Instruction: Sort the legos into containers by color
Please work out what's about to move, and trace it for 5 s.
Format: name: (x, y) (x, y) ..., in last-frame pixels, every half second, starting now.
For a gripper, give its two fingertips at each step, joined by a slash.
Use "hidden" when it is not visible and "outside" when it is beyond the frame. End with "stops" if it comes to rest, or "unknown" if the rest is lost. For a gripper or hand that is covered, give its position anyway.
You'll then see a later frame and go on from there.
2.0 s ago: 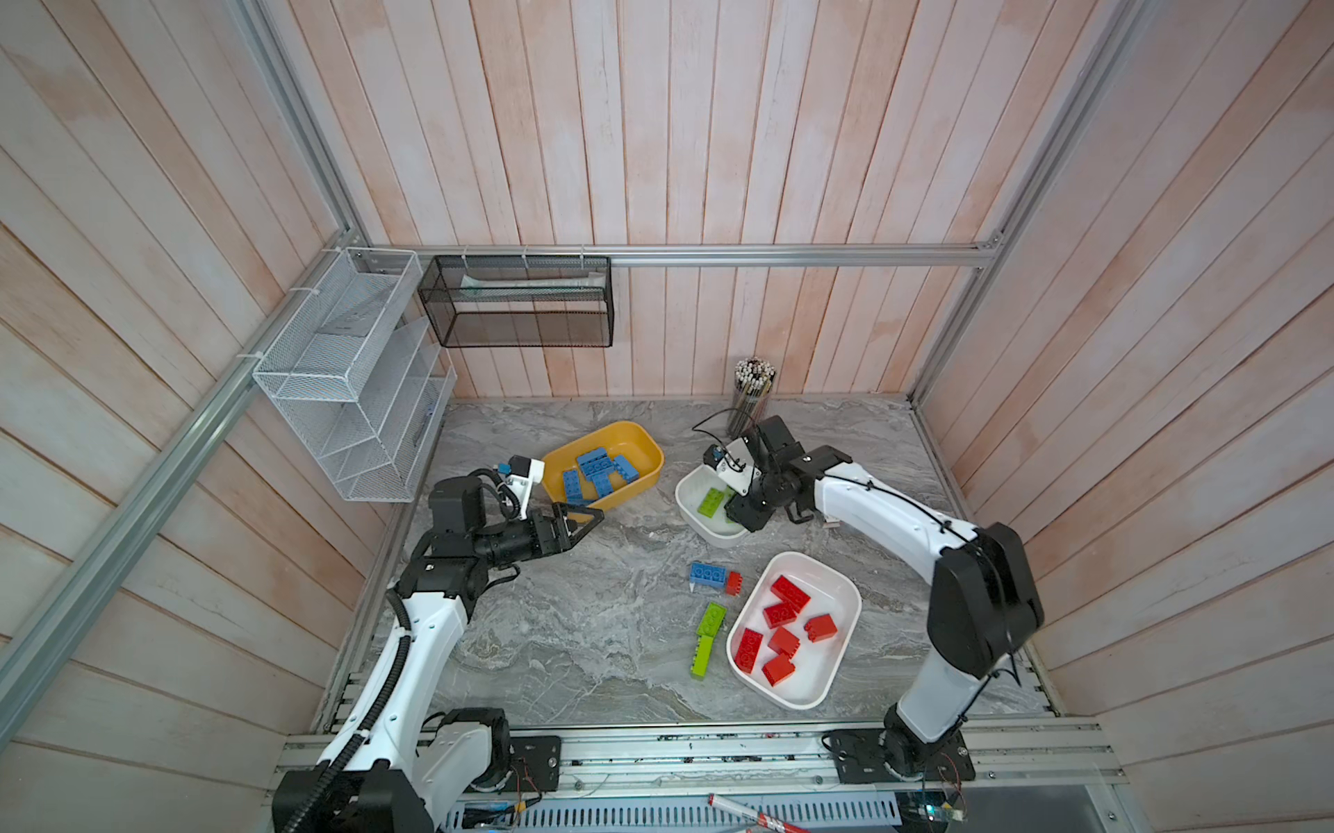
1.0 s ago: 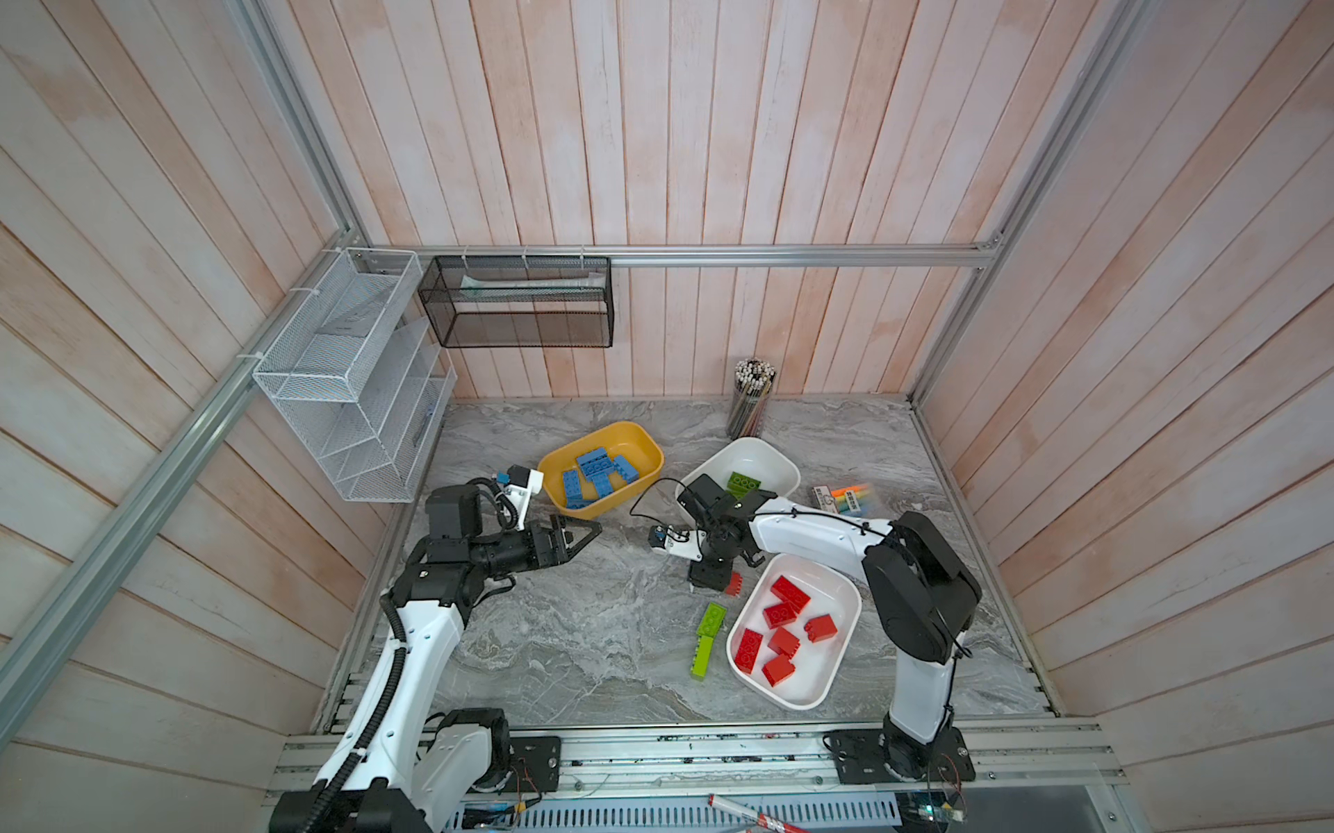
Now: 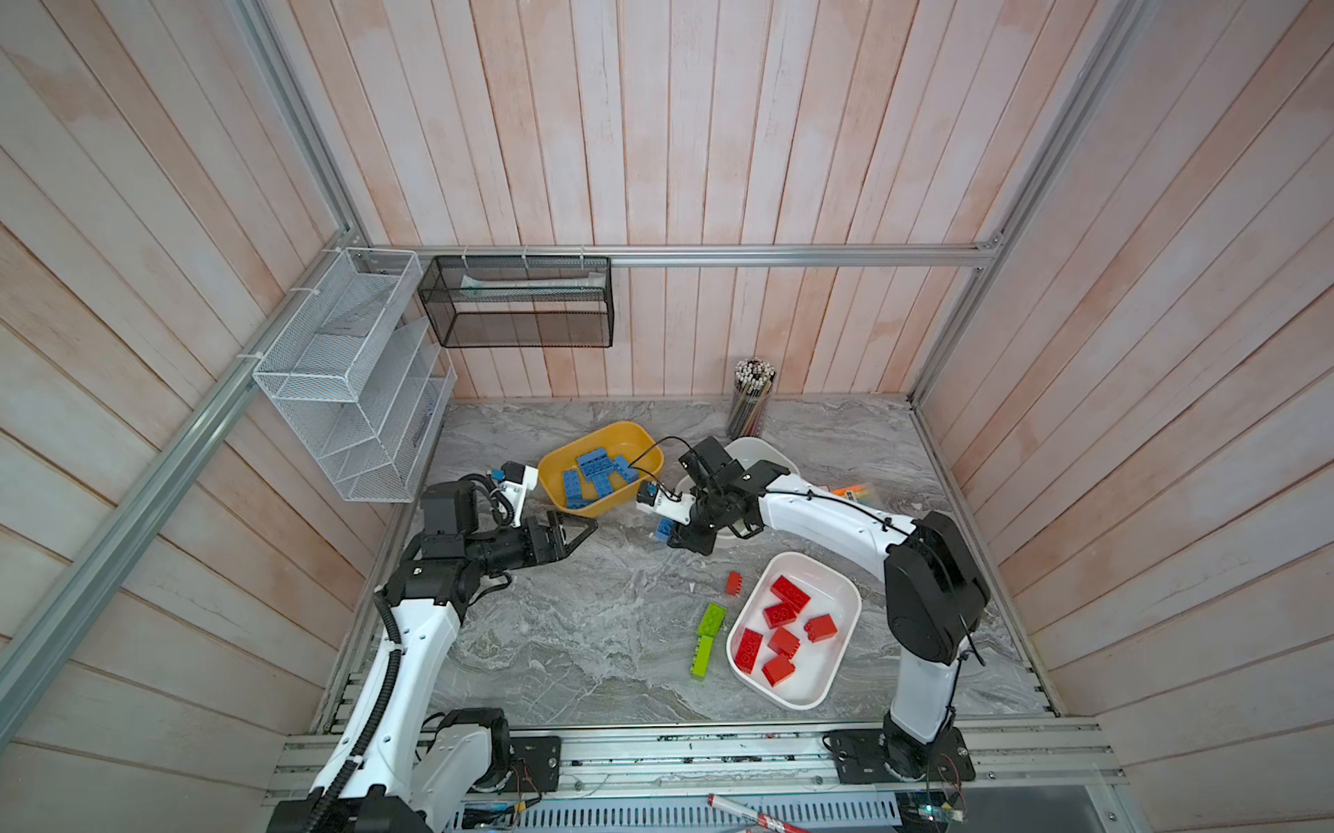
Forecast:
blue lego brick: (675, 531) (630, 458) hidden (640, 460) stops
green lego brick: (700, 656) (700, 656) (700, 656) (700, 656) (700, 656) (700, 656) (700, 656) (700, 656) (694, 627) (713, 500) hidden
robot's right gripper: (668, 544)/(673, 530) (614, 465)/(620, 452) (628, 454)/(640, 436) (646, 475)/(664, 454) (668, 559)/(701, 556) (674, 613)/(712, 623) (681, 651)/(713, 663) (685, 661)/(705, 669) (683, 629)/(696, 634) (727, 503)/(739, 508) (721, 473)/(732, 479)

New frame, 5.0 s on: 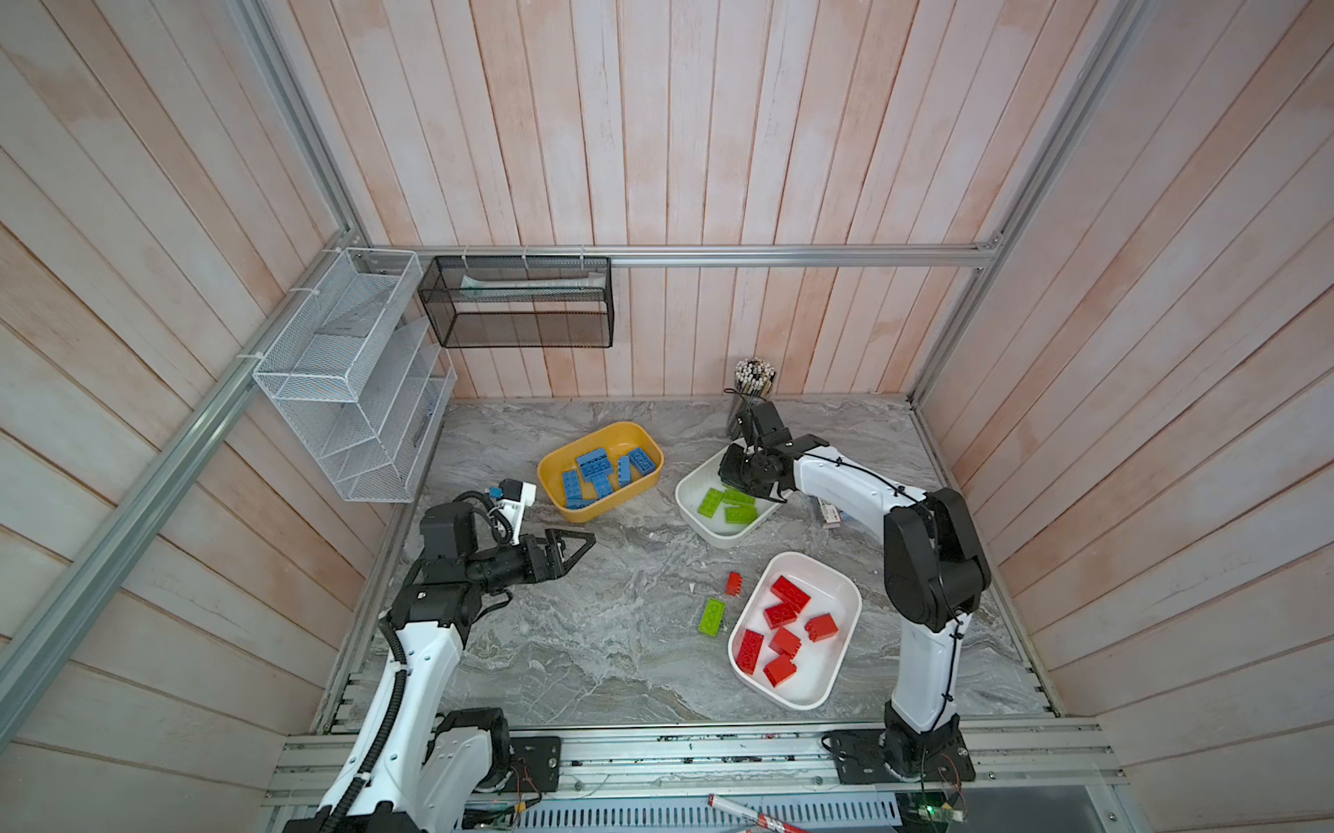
green lego brick: (711, 616) (711, 616) (711, 616) (711, 616) (711, 614) hidden (740, 473) hidden (736, 473) stops
robot's right gripper: (721, 473)/(732, 479) (705, 503)/(729, 516) (689, 598)/(722, 613) (695, 609)/(724, 619) (703, 608)/(718, 613) (742, 501)/(757, 507) (740, 458)/(752, 465) (734, 466)/(758, 481) (717, 555)/(747, 566) (718, 583)/(744, 589) (722, 573)/(734, 576)

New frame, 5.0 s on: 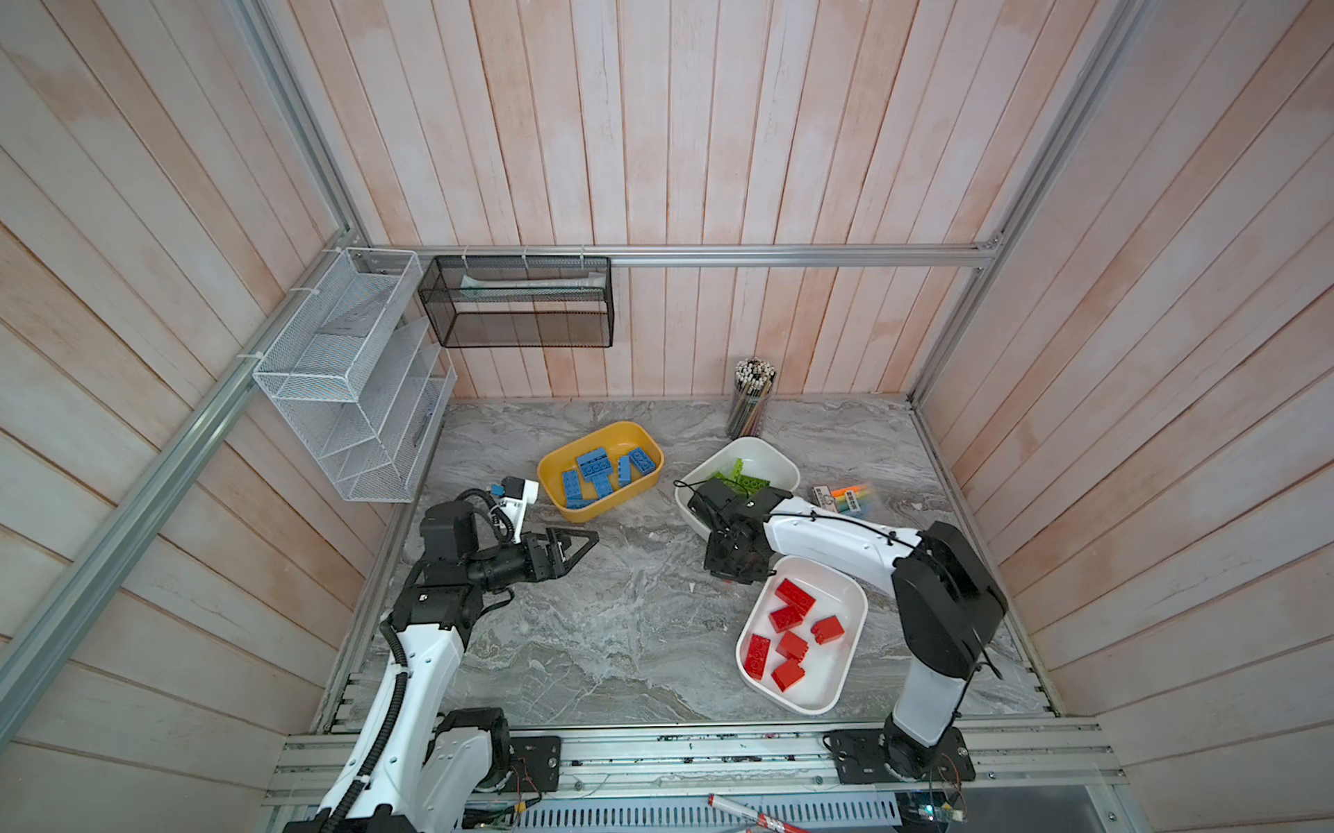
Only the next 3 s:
robot's left gripper: (571, 540)/(596, 537) (578, 538)/(602, 536) (572, 535)/(600, 532) (490, 513)/(539, 500) (493, 514)/(542, 510) (503, 504)/(551, 507) (503, 499)/(551, 503)
robot's right gripper: (722, 571)/(735, 574) (795, 607)/(809, 614) (801, 583)/(838, 600) (845, 504)/(896, 519) (856, 519)/(907, 526) (850, 501)/(902, 505) (851, 502)/(902, 506)

